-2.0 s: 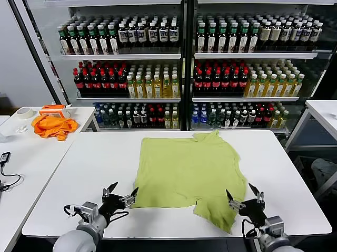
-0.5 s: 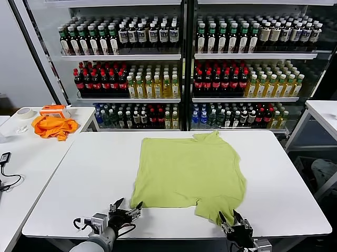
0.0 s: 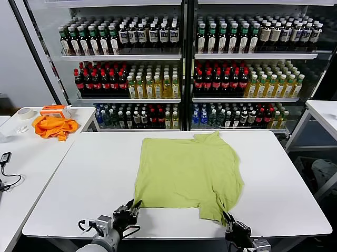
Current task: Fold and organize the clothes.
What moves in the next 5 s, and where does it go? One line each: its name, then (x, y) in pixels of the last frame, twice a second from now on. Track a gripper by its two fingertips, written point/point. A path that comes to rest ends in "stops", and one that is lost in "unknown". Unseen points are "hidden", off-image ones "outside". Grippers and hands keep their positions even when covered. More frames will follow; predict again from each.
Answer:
lime green T-shirt: (190, 174) (189, 175) (184, 184) (185, 183) (186, 174) (185, 173) (185, 172) (184, 173) (184, 173) (186, 174) (177, 186)
robot's left gripper: (138, 202)/(141, 202) (130, 201)/(131, 201) (122, 206)/(123, 206) (127, 188)/(128, 188) (134, 172)/(135, 172) (135, 170)/(136, 170) (124, 168)/(133, 169) (122, 175)/(140, 176) (128, 183)/(139, 184) (130, 190)/(131, 191) (117, 205)/(118, 205)
robot's right gripper: (225, 214)/(223, 214) (228, 212)/(227, 213) (227, 222)/(225, 223) (227, 205)/(225, 205) (226, 191)/(225, 191) (223, 188)/(219, 189) (234, 186)/(218, 188) (245, 192)/(225, 194) (237, 197)/(228, 198) (234, 200)/(233, 200) (231, 212)/(229, 212)

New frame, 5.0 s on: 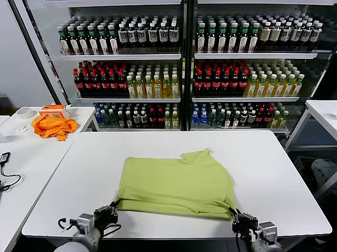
lime green T-shirt: (177, 186) (176, 192) (177, 193) (177, 193) (177, 193) (177, 193) (177, 193) (176, 192) (176, 193) (174, 197) (174, 200)
robot's left gripper: (117, 205)/(118, 205) (107, 196)/(117, 198) (108, 180)/(127, 182) (116, 165)/(134, 167) (118, 161)/(134, 163) (118, 161)/(133, 163) (125, 163)/(132, 164) (126, 162)/(127, 162) (125, 164)/(126, 164) (123, 173)/(124, 173) (121, 175)/(122, 175)
robot's right gripper: (231, 212)/(229, 212) (241, 205)/(226, 209) (241, 176)/(219, 180) (227, 153)/(209, 155) (217, 151)/(200, 152) (212, 152)/(197, 153) (206, 153)/(201, 153) (205, 151)/(204, 151) (209, 154)/(207, 154) (213, 168)/(211, 168) (215, 176)/(213, 176)

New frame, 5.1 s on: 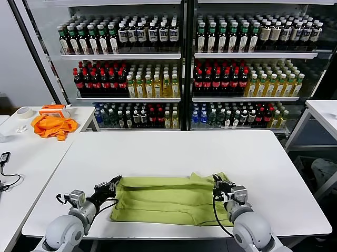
lime green T-shirt: (174, 200) (173, 202) (173, 202) (173, 202) (173, 202) (174, 202) (171, 202) (145, 200) (128, 197) (142, 197) (143, 198)
robot's left gripper: (121, 176)/(122, 176) (123, 181)/(124, 181) (121, 183)/(124, 184) (115, 183)/(129, 184) (114, 190)/(133, 189) (121, 195)/(132, 195) (124, 194)/(126, 195) (85, 181)/(86, 181) (89, 174)/(91, 174) (138, 180)/(140, 181) (158, 180)/(160, 180)
robot's right gripper: (216, 177)/(214, 177) (217, 180)/(215, 180) (217, 189)/(215, 189) (230, 185)/(215, 189) (237, 186)/(215, 191) (238, 186)/(216, 191) (239, 185)/(217, 190) (240, 181)/(218, 186) (243, 174)/(221, 179) stops

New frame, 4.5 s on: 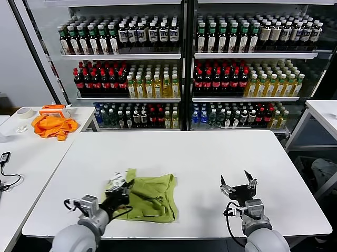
lime green T-shirt: (142, 197) (143, 198) (144, 198) (144, 198) (143, 198) (143, 197) (103, 195) (75, 190) (107, 189) (133, 195) (133, 195)
robot's left gripper: (136, 180)/(138, 180) (157, 180)/(158, 181) (148, 167)/(160, 168) (110, 184)/(130, 186) (113, 192)/(128, 193) (119, 191)/(122, 191) (81, 179)/(82, 180) (55, 162)/(57, 162) (130, 170)/(132, 170) (153, 168)/(165, 172) (111, 160)/(134, 166)
robot's right gripper: (245, 173)/(222, 177) (244, 172)/(222, 177) (244, 171)/(222, 175) (244, 170)/(222, 174) (243, 169)/(221, 174) (243, 168)/(220, 172) (241, 164)/(219, 169) (241, 163)/(219, 168) (242, 162)/(220, 167) (237, 162)/(215, 167) (196, 180)/(176, 188)

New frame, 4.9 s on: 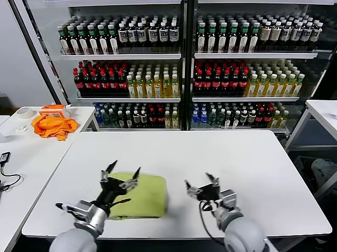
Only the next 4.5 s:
lime green T-shirt: (133, 195) (133, 195) (132, 195) (132, 195) (140, 195) (158, 191) (177, 187) (187, 185) stops
robot's left gripper: (118, 160)/(140, 166) (100, 161)/(124, 166) (96, 163)/(120, 168) (96, 164)/(120, 168) (95, 164)/(118, 169) (96, 164)/(119, 169) (101, 161)/(123, 166) (107, 156)/(129, 162) (112, 151)/(133, 158) (114, 146)/(135, 153)
robot's right gripper: (205, 175)/(185, 182) (179, 191)/(160, 200) (169, 195)/(153, 203) (160, 197)/(155, 200) (167, 191)/(166, 192) (200, 180)/(199, 180) (223, 175)/(217, 177) (252, 154)/(232, 160) (268, 149)/(245, 153) (273, 148)/(250, 152)

